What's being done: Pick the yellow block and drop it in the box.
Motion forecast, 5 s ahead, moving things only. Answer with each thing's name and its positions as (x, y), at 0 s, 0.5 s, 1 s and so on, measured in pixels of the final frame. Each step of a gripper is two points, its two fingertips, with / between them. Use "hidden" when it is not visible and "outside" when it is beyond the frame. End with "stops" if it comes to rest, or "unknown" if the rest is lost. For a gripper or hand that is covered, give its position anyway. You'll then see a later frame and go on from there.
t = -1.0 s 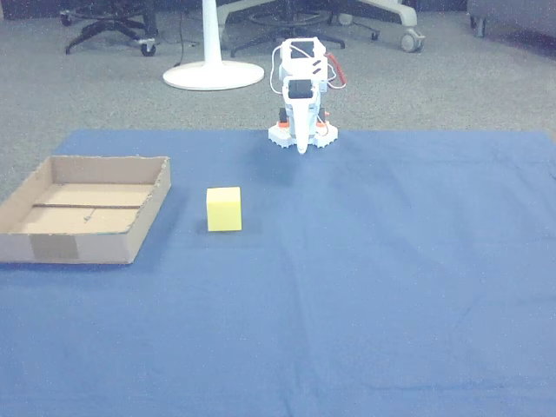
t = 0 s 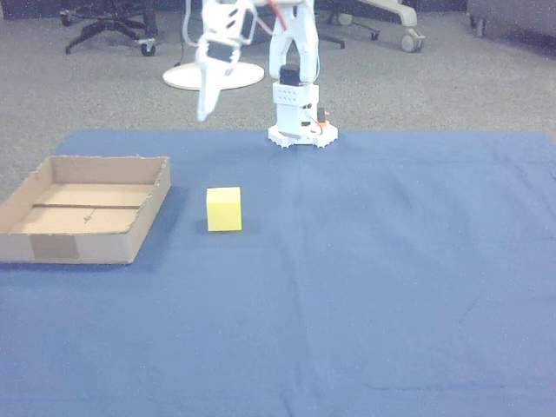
yellow block: (224, 208) (223, 208) (222, 207) (181, 110) (108, 158) (90, 182) (87, 191) stops
white robot gripper: (201, 119)/(206, 115) (212, 160)/(217, 153) (224, 200)/(229, 191) (183, 101)/(196, 101) (105, 153)/(124, 151) (177, 161)/(189, 159) (286, 147)/(288, 144) (304, 150)/(304, 148) stops

